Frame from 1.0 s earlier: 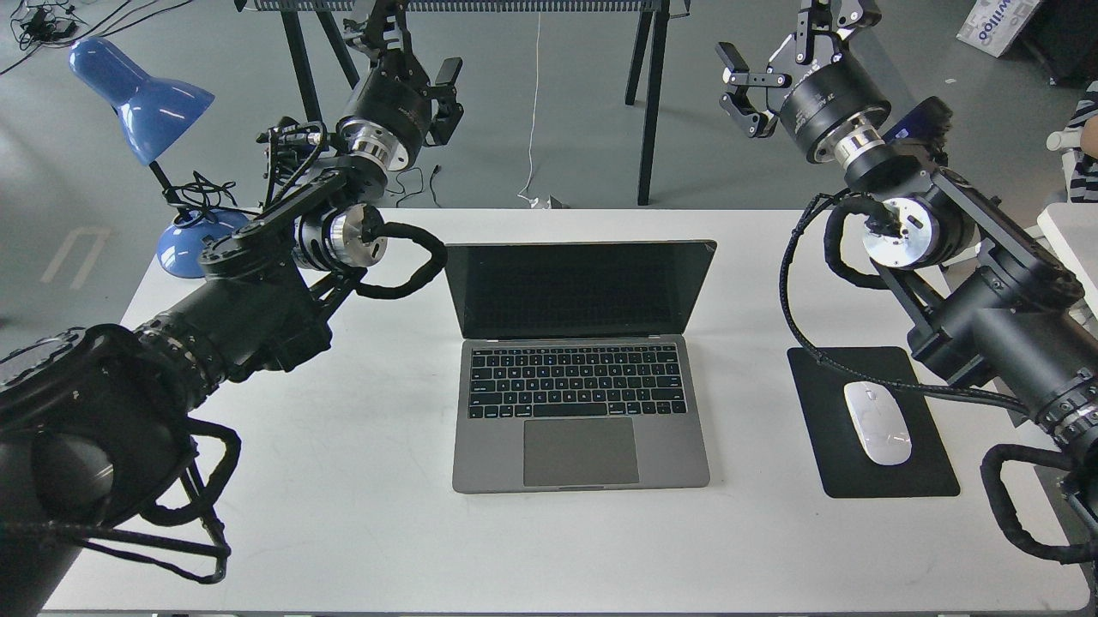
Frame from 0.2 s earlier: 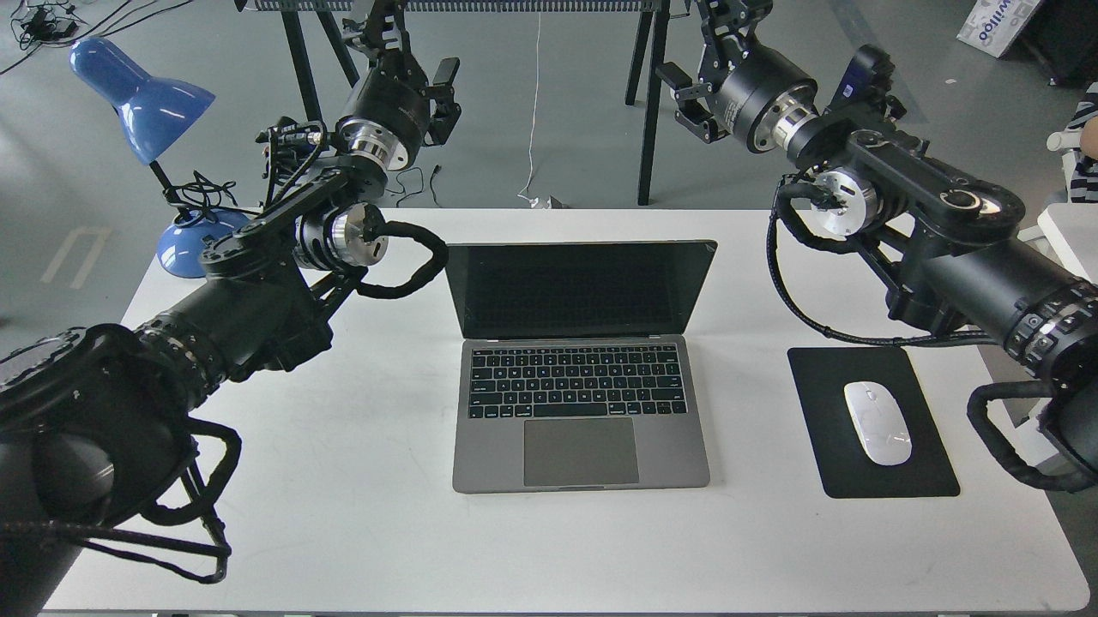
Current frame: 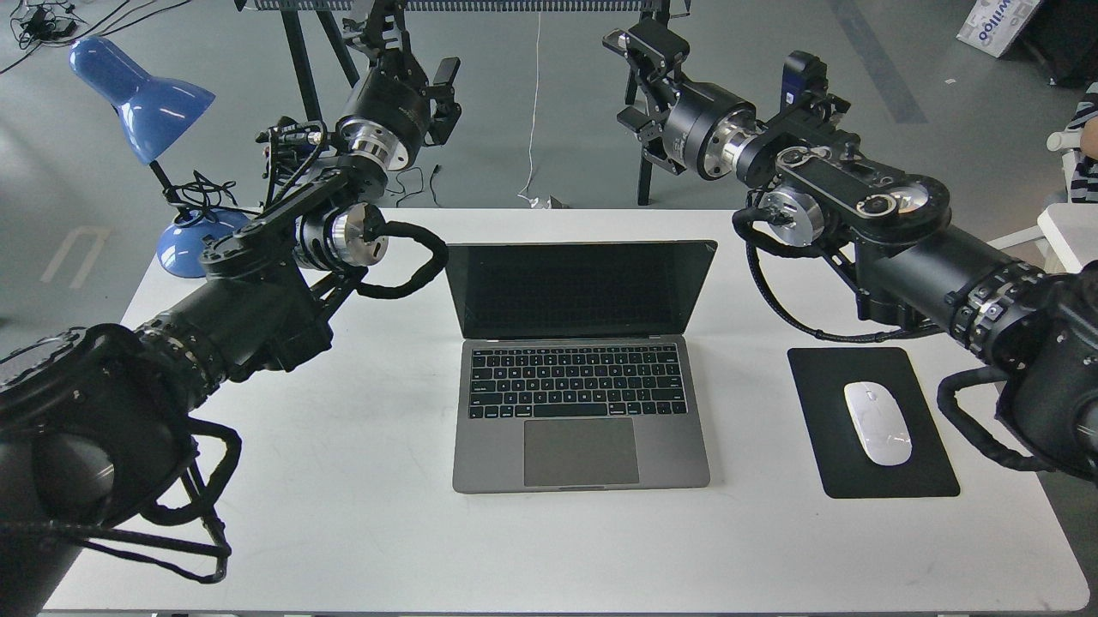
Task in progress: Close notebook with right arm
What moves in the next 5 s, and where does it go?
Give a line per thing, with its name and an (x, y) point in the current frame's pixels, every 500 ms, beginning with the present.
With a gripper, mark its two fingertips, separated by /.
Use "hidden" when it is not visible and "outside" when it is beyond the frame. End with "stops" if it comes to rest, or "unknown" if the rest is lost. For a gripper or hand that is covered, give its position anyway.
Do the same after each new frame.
gray laptop: (580, 367) (580, 367) (580, 368) (580, 385) (580, 412) stops
robot's right gripper: (607, 41)/(621, 111) (610, 101)/(641, 154) (560, 145)/(593, 197) (513, 190)/(547, 242) (555, 239)/(583, 293) (561, 337)/(588, 389) (575, 389)/(603, 440) (572, 397)/(601, 446) (644, 115)/(638, 185) outside/(733, 56) (786, 1)/(722, 74)

